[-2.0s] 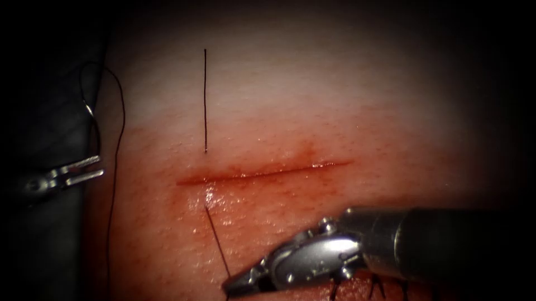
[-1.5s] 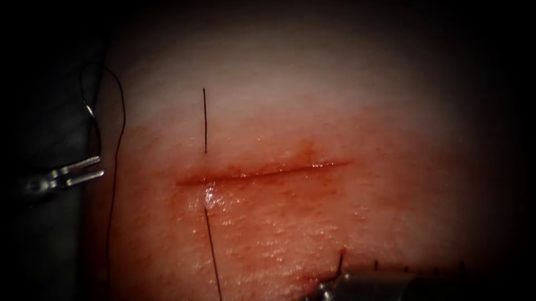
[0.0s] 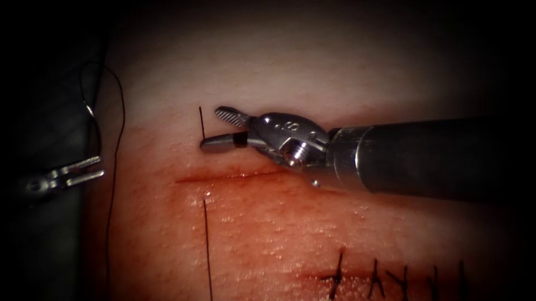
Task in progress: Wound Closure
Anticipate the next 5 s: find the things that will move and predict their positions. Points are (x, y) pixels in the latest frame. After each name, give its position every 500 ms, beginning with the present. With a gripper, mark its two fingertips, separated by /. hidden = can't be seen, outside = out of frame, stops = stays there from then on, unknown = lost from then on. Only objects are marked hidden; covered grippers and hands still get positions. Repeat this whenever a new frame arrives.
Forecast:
curved suture needle: (95, 131) (95, 131) (95, 131) (104, 115) (123, 80) (165, 47) (193, 49) (198, 52) stops
black suture thread: (147, 180) (148, 179) (149, 179) (151, 178) (158, 176) (161, 167) (159, 167) (159, 167) (159, 167) stops
left gripper: (100, 159)/(103, 172) (100, 159)/(103, 172) (100, 159)/(103, 172) (110, 142)/(114, 156) (131, 103)/(135, 116) (178, 64)/(182, 75) (161, 56)/(180, 108) (180, 149)/(191, 207) (208, 243)/(207, 293) (208, 244)/(207, 275) (208, 246)/(208, 258)
right gripper: (216, 110)/(200, 146) (201, 106)/(192, 127) (186, 101)/(185, 108) (208, 93)/(205, 107) (260, 80)/(252, 114) (286, 122)/(283, 167) (279, 145)/(279, 191) (279, 150)/(280, 196) (277, 155)/(279, 201) (253, 169)/(259, 215) (228, 183)/(239, 230)

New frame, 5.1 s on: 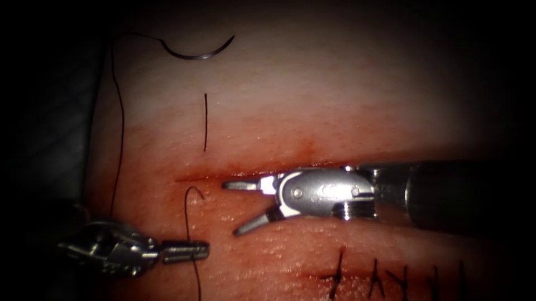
black suture thread: (154, 167) (154, 167) (154, 167) (159, 167) (164, 167) (164, 166) (157, 164) (151, 163) (150, 165) (149, 162) (168, 166)
left gripper: (209, 246)/(208, 254) (208, 236)/(207, 244) (207, 227)/(206, 236) outside outside outside outside (109, 217)/(109, 222) (108, 242)/(108, 247) (100, 217)/(100, 222) (148, 162)/(148, 168)
right gripper: (223, 186)/(234, 232) (196, 185)/(202, 211) (178, 182)/(179, 190) (195, 167)/(196, 175) (212, 151)/(213, 159) (223, 143)/(225, 158) (227, 144)/(230, 178) (223, 141)/(227, 185) (189, 121)/(190, 135) (159, 142)/(160, 150) (158, 155)/(159, 162)

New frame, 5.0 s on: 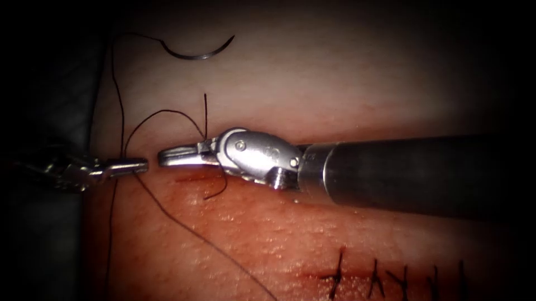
black suture thread: (168, 166) (172, 167) (165, 167) (159, 167) (155, 166) (162, 166) (166, 166) (171, 166) (179, 166) (186, 166) (185, 163)
left gripper: (148, 162)/(148, 168) (196, 192)/(195, 200) (187, 177)/(186, 185) (178, 161)/(176, 170) (171, 148)/(168, 157) (169, 144)/(166, 153) (171, 161)/(169, 169) (181, 177)/(180, 185) (198, 171)/(197, 179) (215, 166)/(214, 172) (214, 143)/(214, 150)
right gripper: (158, 155)/(159, 162) (156, 125)/(162, 175) (158, 140)/(166, 188) (161, 155)/(170, 200) (162, 168)/(173, 210) (159, 172)/(170, 208) (161, 161)/(170, 194) (171, 145)/(175, 177) (185, 132)/(180, 165) (198, 120)/(186, 153) (203, 100)/(188, 130)

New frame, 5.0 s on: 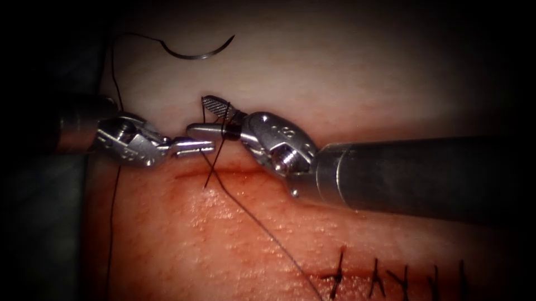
black suture thread: (185, 163) (184, 162) (182, 163) (181, 165) (180, 167) (184, 162) (190, 157) (205, 151) (203, 151) (204, 153) (210, 159)
left gripper: (214, 143)/(214, 150) (218, 137)/(217, 145) (212, 142)/(212, 149) (202, 137)/(202, 145) (192, 132)/(192, 140) (190, 66)/(190, 74) (199, 30)/(200, 37) (218, 1)/(220, 8) (215, 0)/(218, 3) (219, 0)/(222, 3) (228, 17)/(231, 23)
right gripper: (203, 100)/(188, 130) (205, 92)/(186, 120) (193, 98)/(174, 125) (197, 110)/(186, 127) (202, 122)/(198, 128) (204, 152)/(199, 158) (206, 171)/(201, 178) (200, 191)/(192, 199) (200, 205)/(192, 211) (200, 224)/(192, 231) (200, 229)/(180, 255)

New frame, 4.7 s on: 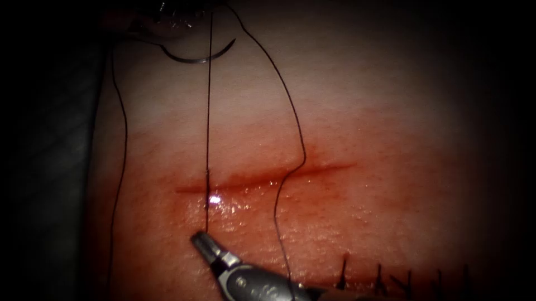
black suture thread: (204, 154) (214, 162) (171, 166) (163, 167) (156, 168) (153, 167) (159, 166) stops
left gripper: (220, 0)/(224, 2) (234, 28)/(236, 36) (201, 119)/(201, 128) (200, 182)/(199, 192) (199, 246)/(198, 256) (185, 216)/(184, 225) (183, 182)/(183, 191) (173, 167)/(173, 174) (180, 158)/(180, 167) (181, 164)/(181, 172) (182, 185)/(181, 193)
right gripper: (200, 232)/(192, 239) (200, 227)/(173, 266) (213, 223)/(194, 267) (187, 196)/(178, 221) (162, 168)/(162, 175) (151, 148)/(151, 155) (148, 151)/(149, 158) (165, 167)/(169, 175) (180, 199)/(191, 212) (179, 205)/(209, 235) (194, 217)/(204, 227)

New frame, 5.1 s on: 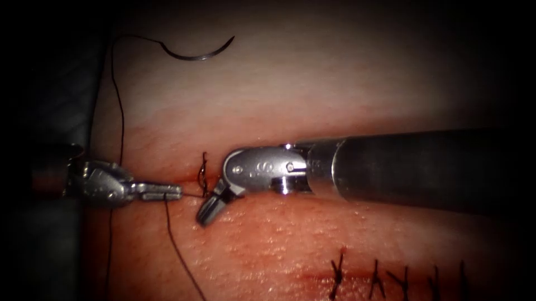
left gripper: (182, 189)/(181, 197) (193, 251)/(191, 258) outside outside outside outside outside outside (212, 247)/(208, 259) (198, 193)/(194, 204) (188, 162)/(186, 171)
right gripper: (197, 219)/(204, 225) (192, 213)/(200, 219) (189, 214)/(197, 221) (194, 173)/(201, 179) (189, 150)/(195, 156) (189, 146)/(195, 152) (179, 132)/(190, 152) (182, 110)/(199, 154) (183, 159)/(189, 174) (181, 190)/(185, 198) (183, 191)/(188, 199)

